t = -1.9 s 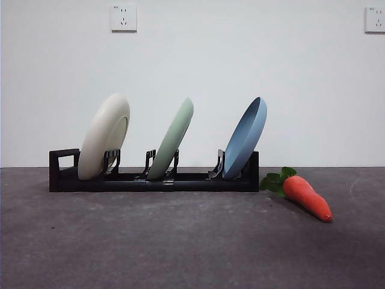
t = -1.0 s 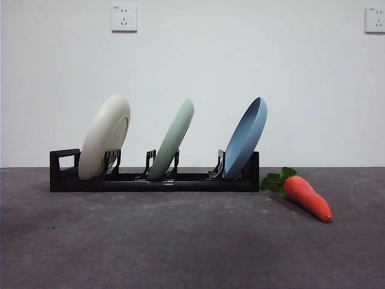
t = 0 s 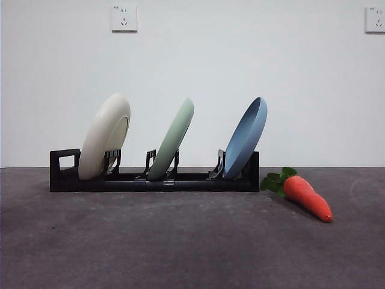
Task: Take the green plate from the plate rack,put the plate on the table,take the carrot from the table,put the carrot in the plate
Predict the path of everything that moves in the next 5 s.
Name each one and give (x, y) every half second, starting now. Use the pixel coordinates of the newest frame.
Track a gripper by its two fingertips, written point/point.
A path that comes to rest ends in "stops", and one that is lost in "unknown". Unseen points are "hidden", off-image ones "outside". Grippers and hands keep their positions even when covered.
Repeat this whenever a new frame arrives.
green plate: (171, 139) (171, 139) (171, 139) (171, 139) (172, 137) (186, 97) (162, 22) (158, 56) (153, 178) (167, 208) (169, 210)
left gripper: outside (143, 12)/(179, 0) (157, 55)/(194, 46) (172, 107)/(203, 103) (182, 116)/(195, 117) (195, 69)/(202, 70) outside (186, 37)/(188, 45) (163, 173)/(165, 185) (171, 208)/(174, 222) outside

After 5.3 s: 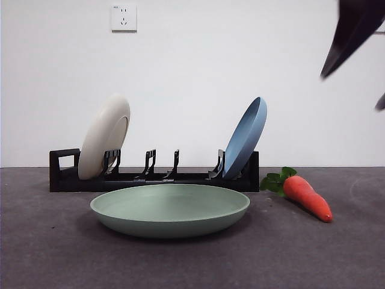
orange carrot with green leaves: (298, 194) (298, 194) (299, 194) (306, 189) (282, 113) (195, 157) (168, 196) stops
right gripper: (322, 78)/(376, 110) (279, 177)/(331, 181) (280, 196)/(328, 199) (292, 192)/(317, 186) (266, 117)/(293, 112) (183, 161)/(210, 157) (152, 190)/(193, 190) (185, 99)/(247, 129) (293, 15)/(340, 61) (325, 1)/(359, 34) (319, 0)/(352, 22)

